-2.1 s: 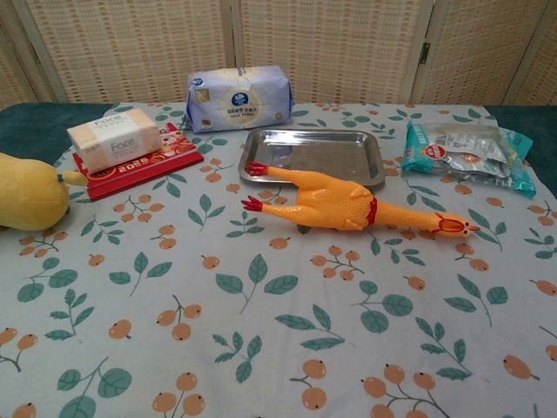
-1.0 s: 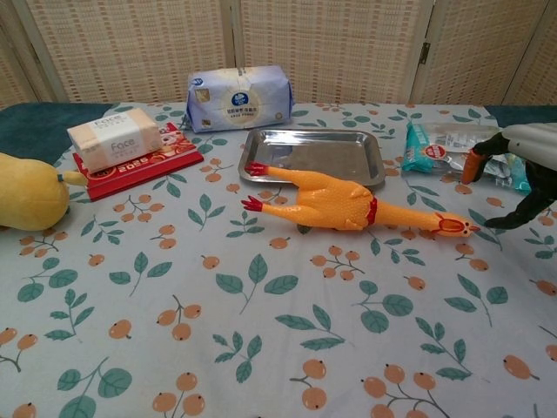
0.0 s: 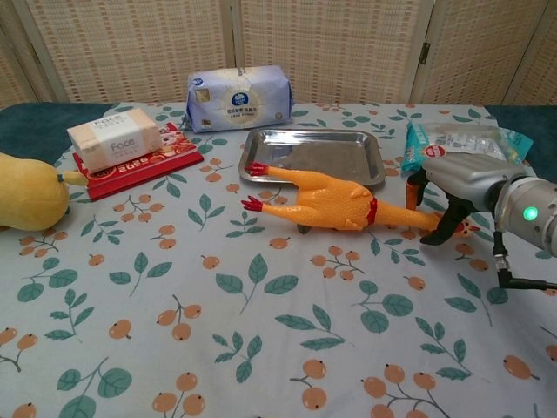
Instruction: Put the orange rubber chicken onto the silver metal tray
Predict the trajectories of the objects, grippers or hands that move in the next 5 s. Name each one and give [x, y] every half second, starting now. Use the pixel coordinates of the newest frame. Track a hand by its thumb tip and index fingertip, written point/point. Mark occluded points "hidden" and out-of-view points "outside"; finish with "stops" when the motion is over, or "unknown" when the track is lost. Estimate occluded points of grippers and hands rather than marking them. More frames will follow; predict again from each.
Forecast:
orange rubber chicken: [350, 206] [347, 209] [330, 201] [302, 176] [283, 164] [235, 160] [202, 163] [204, 161] [203, 157] [198, 147] [199, 147]
left robot hand: outside outside outside outside outside [64, 146]/[120, 64] [143, 137]/[182, 72] [168, 158]/[202, 103] [176, 157]/[202, 111] [171, 138]/[187, 115] [165, 140]/[184, 117]
right robot hand: [421, 240]/[411, 210] [406, 232]/[402, 211] [389, 217]/[389, 198] [366, 188]/[366, 169] [357, 172]/[354, 151] [316, 164]/[312, 143] [287, 165]/[284, 143] [285, 162]/[282, 141] [281, 162]/[278, 141] [279, 159]/[278, 137] [282, 157]/[280, 135]

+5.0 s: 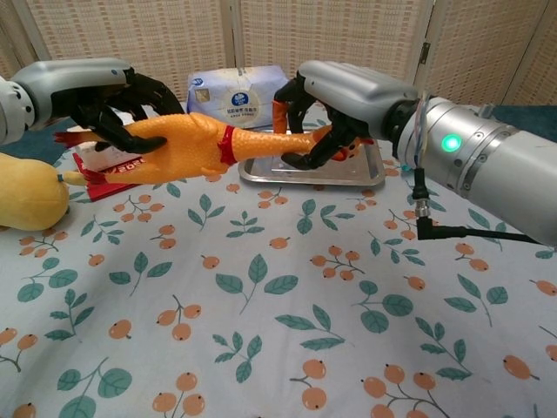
orange rubber chicken: [199, 147] [208, 152] [210, 142] [212, 130] [217, 135] [223, 141] [245, 138] [293, 124] [319, 128] [315, 146] [312, 167]
silver metal tray: [312, 158] [312, 158] [312, 158] [312, 158] [312, 158] [312, 158] [312, 158] [312, 158] [306, 158] [293, 159] [294, 161]
left robot hand: [165, 140]/[184, 117] [159, 156]/[192, 115] [161, 143]/[188, 100] [160, 121]/[176, 96] [159, 132]/[178, 95] [131, 135]/[162, 79] [91, 125]/[131, 57] outside outside outside outside
right robot hand: [282, 157]/[280, 135] [287, 154]/[286, 133] [289, 150]/[287, 129] [289, 150]/[288, 127] [291, 152]/[290, 128] [297, 151]/[296, 127] [316, 144]/[315, 122] [350, 132]/[351, 113] [368, 137]/[364, 108] [358, 163]/[341, 104] [386, 165]/[359, 89]

